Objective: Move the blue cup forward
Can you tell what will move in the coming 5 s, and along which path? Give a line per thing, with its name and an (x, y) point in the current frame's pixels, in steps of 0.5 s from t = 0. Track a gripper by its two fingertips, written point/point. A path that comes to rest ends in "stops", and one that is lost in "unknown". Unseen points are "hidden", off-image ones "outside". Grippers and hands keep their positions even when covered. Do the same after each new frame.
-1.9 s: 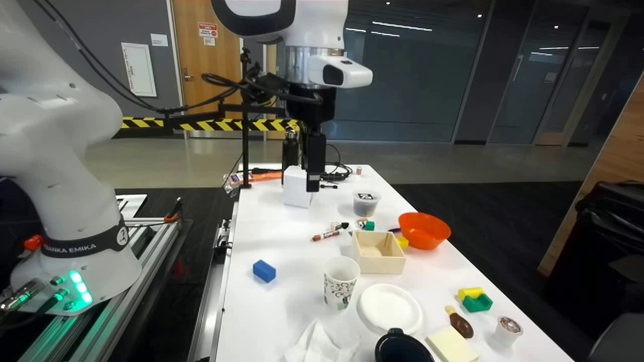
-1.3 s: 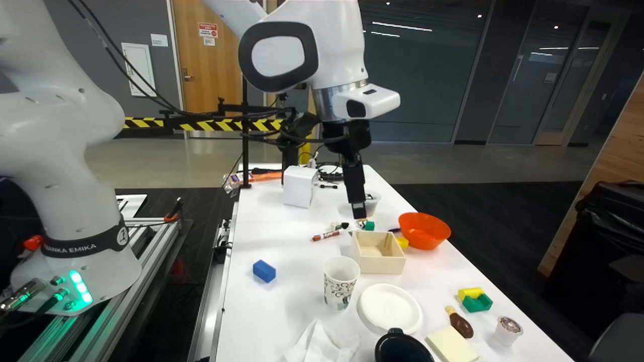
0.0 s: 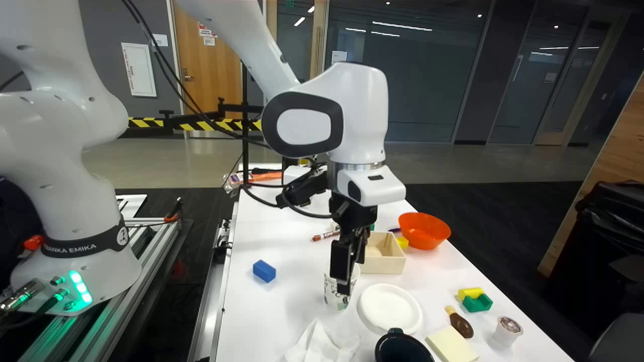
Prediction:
dark blue mug: (403, 356) (403, 356) (403, 356) (403, 356) (403, 356) (406, 354) (413, 350) (426, 349) (439, 348) (442, 346) (452, 340)
gripper: (345, 293)/(359, 265) (369, 315)/(381, 285) (401, 338)/(411, 305) (408, 348)/(422, 316) (413, 359)/(423, 343) (414, 352)/(416, 347) (415, 342)/(416, 337) (441, 335)/(439, 330) (443, 332)/(441, 327) (436, 332)/(433, 326) (439, 321)/(434, 316)

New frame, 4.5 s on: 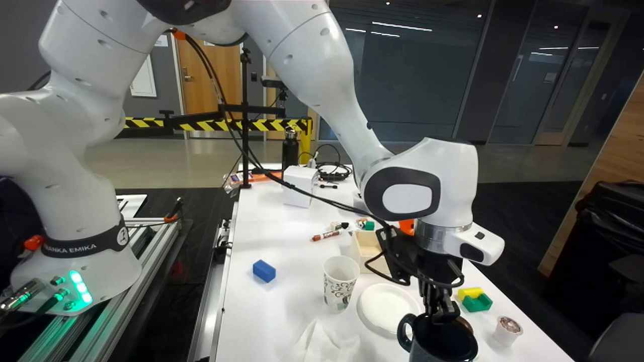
dark blue mug: (441, 346) (453, 340) (466, 344) (488, 353) (482, 357) (481, 357) hidden hidden hidden hidden (513, 360)
gripper: (434, 331)/(432, 326) (440, 320)/(435, 315) (445, 326)/(439, 321) (468, 349)/(460, 346) (460, 353)/(453, 349) (457, 350)/(449, 348) outside/(465, 361) outside outside outside (563, 346)/(506, 338)

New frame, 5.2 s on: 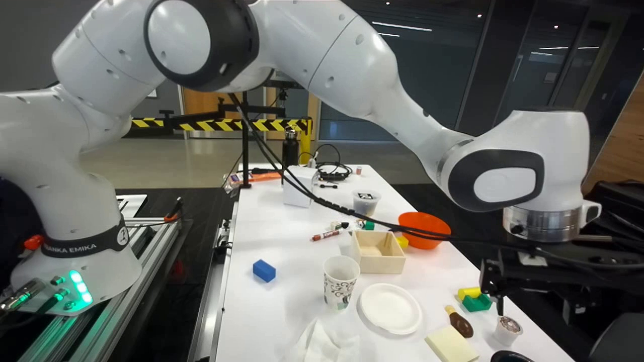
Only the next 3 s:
gripper: (568, 324)/(503, 315) (532, 280)/(477, 271) (491, 243)/(447, 238) (405, 196)/(380, 188) (392, 183)/(374, 165) (411, 195)/(391, 174) (411, 195)/(391, 174)

